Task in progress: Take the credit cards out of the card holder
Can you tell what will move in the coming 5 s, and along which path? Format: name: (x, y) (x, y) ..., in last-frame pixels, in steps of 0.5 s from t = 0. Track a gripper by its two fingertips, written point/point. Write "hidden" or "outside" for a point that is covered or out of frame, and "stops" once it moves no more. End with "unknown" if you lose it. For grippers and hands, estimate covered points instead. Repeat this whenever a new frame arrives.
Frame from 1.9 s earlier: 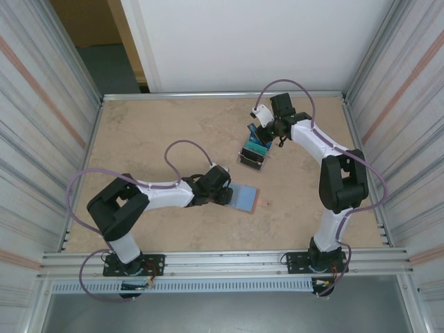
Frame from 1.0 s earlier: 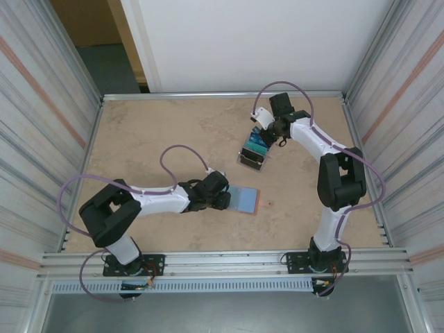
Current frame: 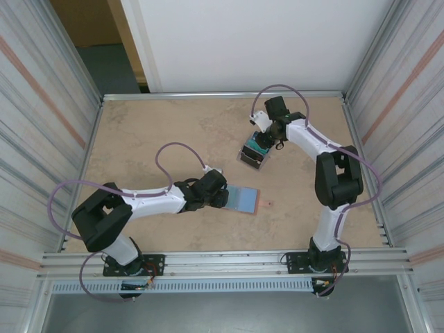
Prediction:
robot's left gripper: (211, 189)/(225, 192) (213, 188)/(225, 190) (218, 195)/(228, 196) (217, 202)/(227, 202) (180, 198)/(202, 193) (161, 202)/(183, 193) (160, 203)/(182, 195) (160, 203)/(183, 195) (160, 203)/(183, 195) (160, 201)/(183, 194) (170, 193)/(195, 190)
robot's right gripper: (260, 139)/(266, 135) (260, 143)/(267, 142) (252, 179)/(258, 179) (242, 191)/(249, 190) (220, 199)/(230, 196) (213, 205)/(224, 201) (216, 207)/(226, 203) (213, 208)/(227, 203) (214, 208)/(226, 204) (217, 206)/(225, 204) (220, 203)/(226, 202)

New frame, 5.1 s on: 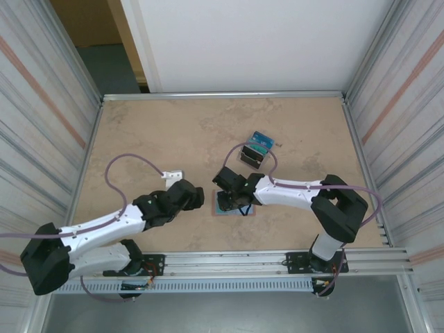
robot's left gripper: (173, 192)/(198, 189) (180, 188)/(205, 187) (191, 188)/(216, 190) (195, 192)/(218, 196) (195, 193)/(219, 198) stops
robot's right gripper: (221, 202)/(227, 201) (235, 200)/(242, 199) (248, 198)/(255, 198) (244, 192)/(248, 193) (233, 199)/(236, 200) (229, 200)/(232, 201) stops

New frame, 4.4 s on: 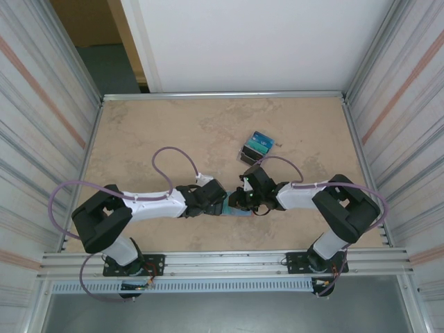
teal credit card: (224, 202) (225, 202) (225, 202) (226, 202) (229, 201) (232, 201) (234, 200) (234, 200) (236, 198) (242, 188) (253, 163)
robot's left gripper: (194, 196)/(218, 200) (193, 196)/(217, 200) (193, 196)/(217, 200) (193, 196)/(217, 200) (193, 196)/(217, 200) (195, 193)/(219, 199) (204, 189)/(227, 197) (204, 191)/(227, 198) (204, 192)/(228, 198) (204, 192)/(227, 198) (202, 184)/(226, 190)
robot's right gripper: (227, 203)/(229, 204) (227, 202)/(229, 203) (229, 201)/(229, 201) (231, 201)/(231, 201) (237, 201)/(237, 201) (240, 200)/(240, 200) (242, 200)/(242, 200) (239, 198)/(242, 198) (237, 197)/(238, 198) (243, 193)/(243, 193) (257, 160)/(257, 160)

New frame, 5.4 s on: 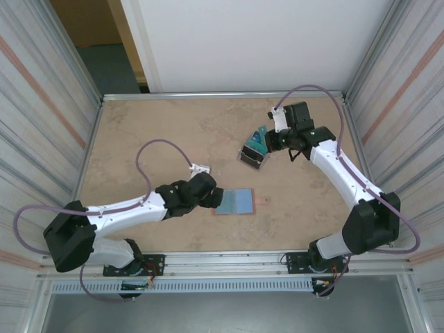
teal credit card: (263, 137) (260, 134) (258, 136) (258, 141) (256, 144) stops
robot's left gripper: (193, 183)/(218, 188) (188, 184)/(213, 187) (187, 183)/(212, 186) (186, 182)/(211, 185) (186, 182)/(211, 185) (185, 182)/(209, 184) (174, 183)/(199, 183) (156, 192)/(180, 186) (152, 195)/(175, 188) stops
robot's right gripper: (267, 136)/(267, 136) (264, 132)/(265, 132) (261, 134)/(261, 133) (260, 139)/(260, 138) (258, 146)/(261, 142) (260, 141)/(264, 138) (240, 167)/(248, 164) (220, 201)/(229, 197) (213, 206)/(224, 201) stops

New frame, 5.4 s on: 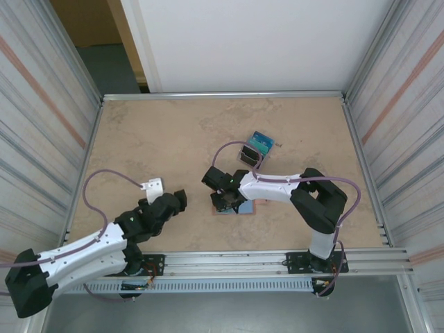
pink card holder with clear sleeves: (234, 201) (239, 200) (244, 199) stops
teal credit card: (224, 201) (228, 200) (233, 199) stops
robot's left gripper: (154, 195)/(178, 189) (166, 185)/(191, 183) (181, 183)/(205, 185) (203, 183)/(227, 191) (207, 186)/(230, 194) (206, 189)/(229, 196) (205, 189)/(229, 195) (204, 188)/(227, 194) (202, 189)/(225, 195) stops
robot's right gripper: (218, 204)/(223, 202) (223, 202)/(229, 200) (234, 197)/(241, 196) (248, 196)/(254, 196) (259, 195)/(264, 195) (248, 190)/(252, 191) (242, 195)/(246, 196) (240, 195)/(244, 196) stops

